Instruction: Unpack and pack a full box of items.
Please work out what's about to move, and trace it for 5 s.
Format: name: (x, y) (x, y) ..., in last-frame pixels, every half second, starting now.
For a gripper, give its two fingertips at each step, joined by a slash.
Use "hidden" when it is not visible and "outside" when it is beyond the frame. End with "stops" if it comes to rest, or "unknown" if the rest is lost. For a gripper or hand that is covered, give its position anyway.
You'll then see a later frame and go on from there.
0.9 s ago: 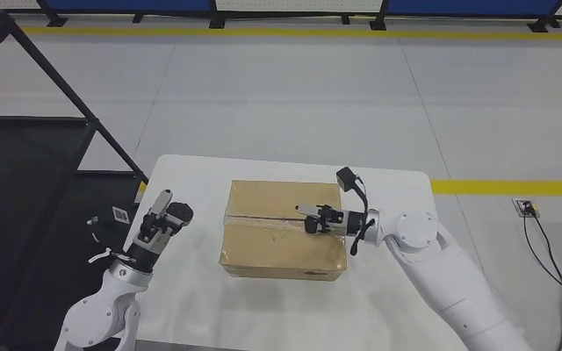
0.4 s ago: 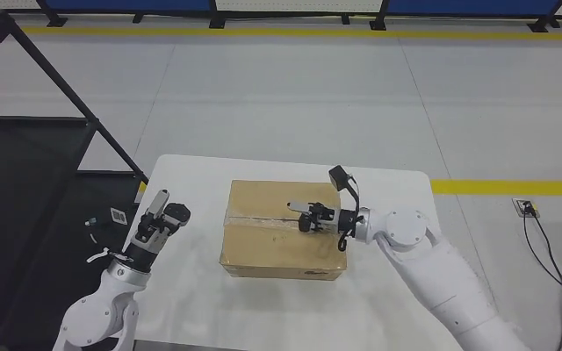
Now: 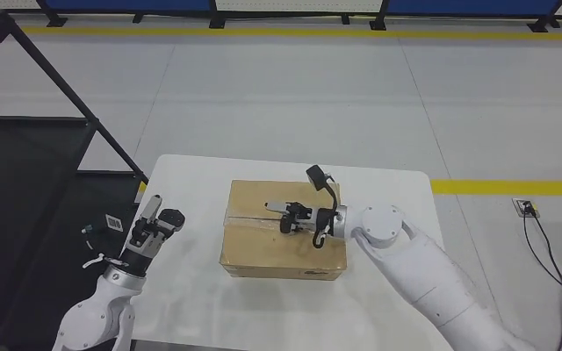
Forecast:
robot's left gripper: (177, 213)/(156, 197) (167, 220)/(141, 205) (156, 226)/(126, 212) (156, 227)/(125, 213) (166, 225)/(139, 210) (174, 223)/(150, 207) (179, 220)/(156, 204) (184, 217)/(164, 199) (182, 215)/(162, 198) (170, 217)/(146, 200) (159, 220)/(129, 203)
robot's right gripper: (267, 204)/(283, 222) (243, 195)/(263, 216) (223, 192)/(244, 217) (215, 200)/(236, 223) (239, 201)/(255, 223) (269, 200)/(281, 223) (296, 199)/(306, 224) (314, 204)/(325, 229) (302, 200)/(312, 224) (264, 199)/(279, 223) (226, 211)/(248, 229)

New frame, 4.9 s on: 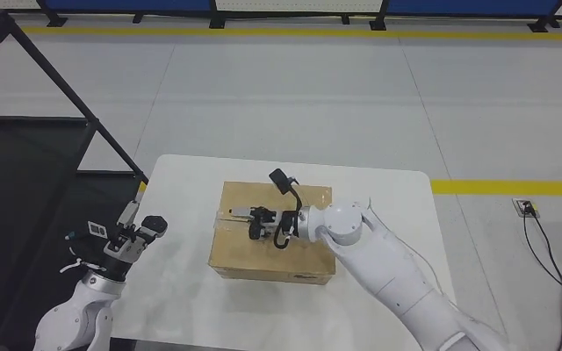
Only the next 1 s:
robot's left gripper: (161, 219)/(132, 202) (158, 221)/(128, 204) (197, 234)/(187, 212)
robot's right gripper: (230, 210)/(252, 229) (228, 200)/(245, 217) (282, 203)/(282, 213)

